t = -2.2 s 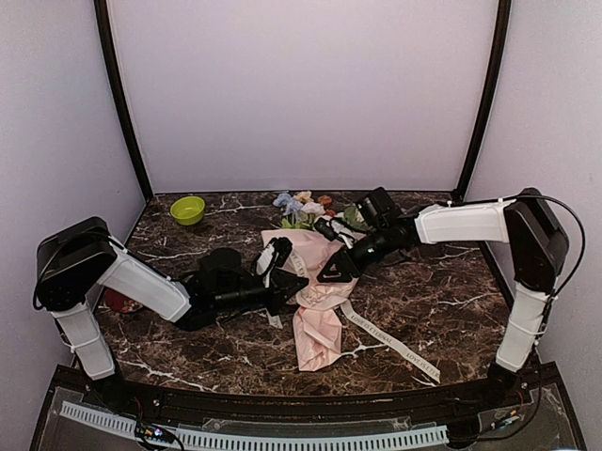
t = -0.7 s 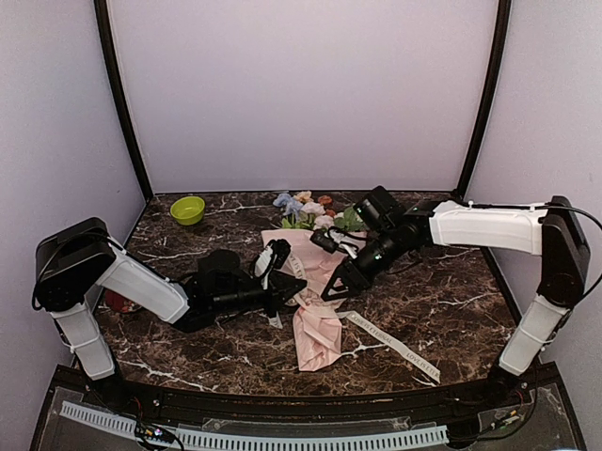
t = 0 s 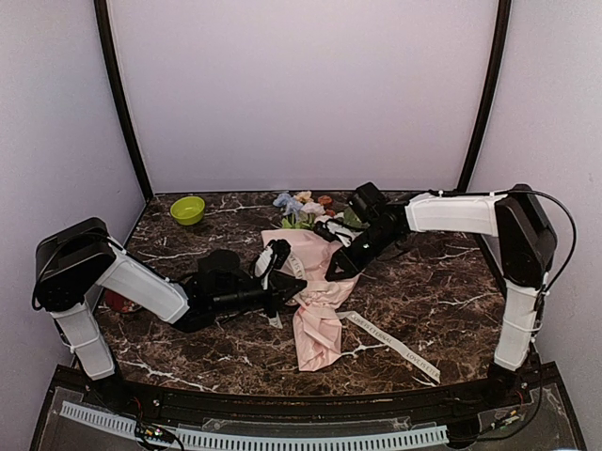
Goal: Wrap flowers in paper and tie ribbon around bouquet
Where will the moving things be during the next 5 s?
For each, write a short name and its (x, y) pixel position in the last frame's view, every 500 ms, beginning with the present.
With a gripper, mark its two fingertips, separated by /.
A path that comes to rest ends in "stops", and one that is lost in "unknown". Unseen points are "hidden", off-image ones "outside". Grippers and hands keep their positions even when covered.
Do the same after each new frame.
robot's left gripper: (306, 284)/(306, 284) (306, 284)/(306, 284) (305, 284)/(305, 284) (302, 284)/(303, 284) (276, 278)/(290, 284) (290, 259)/(299, 280) (309, 284)/(309, 315) (312, 290)/(312, 315) (312, 293)/(312, 293) stops
robot's right gripper: (327, 279)/(330, 276) (322, 286)/(325, 282) (317, 291)/(318, 289) (321, 280)/(322, 280) (316, 305)/(316, 305) (316, 303)/(316, 302) (315, 297)/(315, 297) (315, 295)/(316, 295) (316, 296)/(317, 296) (329, 263)/(337, 259) (313, 289)/(317, 286)

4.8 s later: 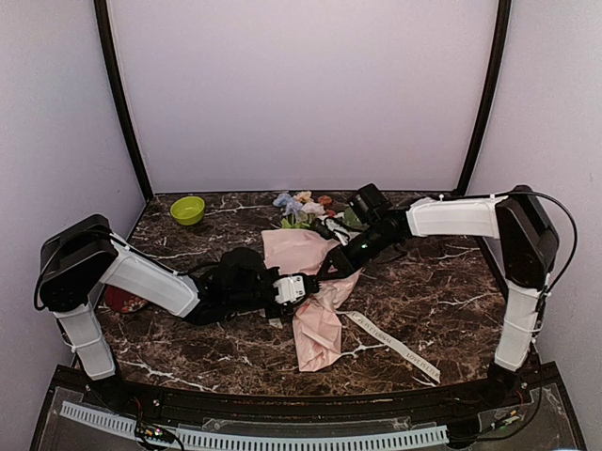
cream printed ribbon: (353, 317) (358, 315) (358, 315) (357, 315) (353, 316) (351, 316) (351, 315) (351, 314) (344, 313) (330, 311) (318, 305)
robot's left gripper: (309, 291)/(309, 291) (308, 291)/(308, 291) (308, 290)/(308, 290) (307, 291)/(307, 291) (299, 280)/(305, 302) (269, 299)/(278, 325) (274, 313)/(281, 331) (282, 318)/(284, 323) (276, 317)/(276, 317) (257, 312)/(257, 312) (251, 305)/(251, 305)
robot's right gripper: (318, 278)/(322, 275) (312, 292)/(316, 289) (312, 295)/(318, 289) (314, 293)/(314, 292) (315, 284)/(315, 284) (316, 281)/(316, 281) (316, 280)/(316, 279) (316, 279)/(317, 278) (341, 277)/(341, 277) (362, 288)/(362, 288) (377, 296)/(377, 296)

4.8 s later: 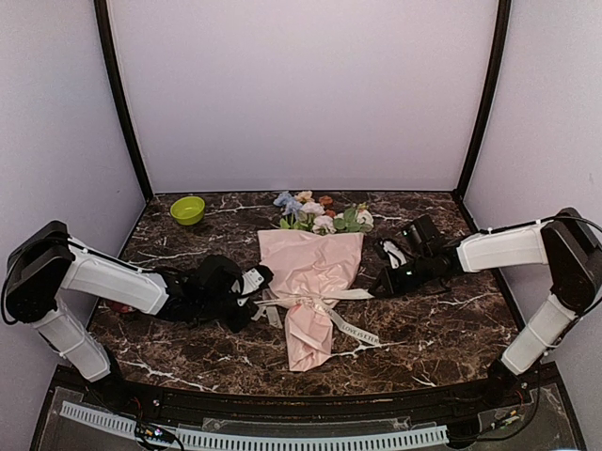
cream printed ribbon: (319, 305) (315, 304) (312, 302) (312, 302) (310, 303) (310, 303) (309, 303) (309, 303) (307, 303) (305, 303) (304, 309)
robot's left gripper: (255, 308)/(255, 308) (251, 306)/(251, 306) (251, 310)/(251, 310) (258, 314)/(258, 314) (261, 311)/(261, 311) (264, 311)/(264, 311) (263, 312)/(263, 312) (262, 312)/(262, 312) (261, 313)/(261, 313) (257, 309)/(257, 309) (257, 284)/(257, 284)
robot's right gripper: (371, 292)/(372, 292) (382, 305)/(383, 305) (380, 305)/(382, 305) (366, 277)/(378, 276) (322, 303)/(335, 291) (308, 307)/(312, 303) (307, 304)/(308, 303) (306, 332)/(316, 318) (360, 301)/(382, 292) (361, 303)/(361, 303) (361, 336)/(361, 336)

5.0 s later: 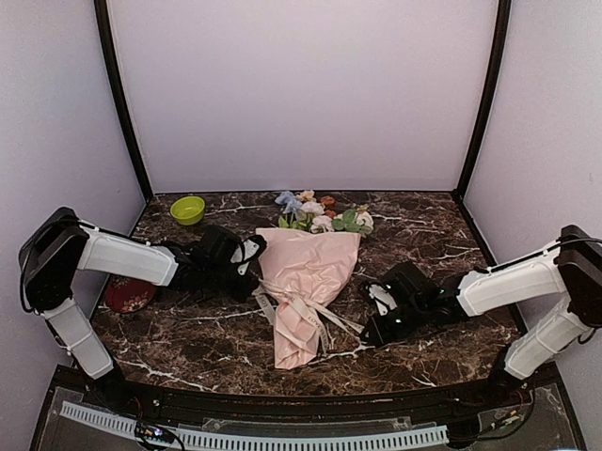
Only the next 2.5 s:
robot's left gripper: (256, 284)/(256, 284) (257, 289)/(257, 289) (258, 289)/(258, 289) (254, 305)/(254, 305) (261, 317)/(270, 323) (208, 260)/(233, 264)
robot's right gripper: (361, 338)/(362, 338) (356, 365)/(356, 365) (356, 374)/(356, 374) (370, 311)/(372, 311) (375, 287)/(403, 283) (434, 239)/(459, 251)

